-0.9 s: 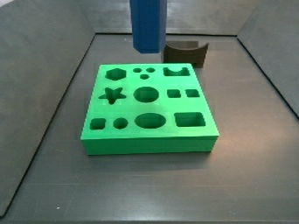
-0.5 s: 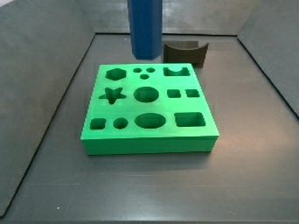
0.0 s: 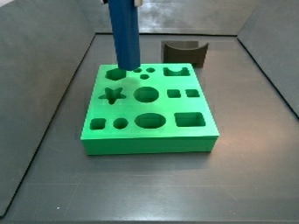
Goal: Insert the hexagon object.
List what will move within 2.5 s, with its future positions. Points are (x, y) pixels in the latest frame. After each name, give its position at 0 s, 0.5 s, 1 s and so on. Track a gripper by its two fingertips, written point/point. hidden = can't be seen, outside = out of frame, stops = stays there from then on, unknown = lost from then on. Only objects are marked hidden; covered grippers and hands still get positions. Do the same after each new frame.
blue hexagonal peg: (125, 29) (120, 33) (115, 37) (111, 40) (109, 47) (116, 58)
robot gripper: (104, 4)/(138, 6) (101, 11)/(133, 13) (98, 17)/(127, 20) (94, 23)/(122, 26) (93, 30)/(120, 35) (102, 45)/(127, 51)

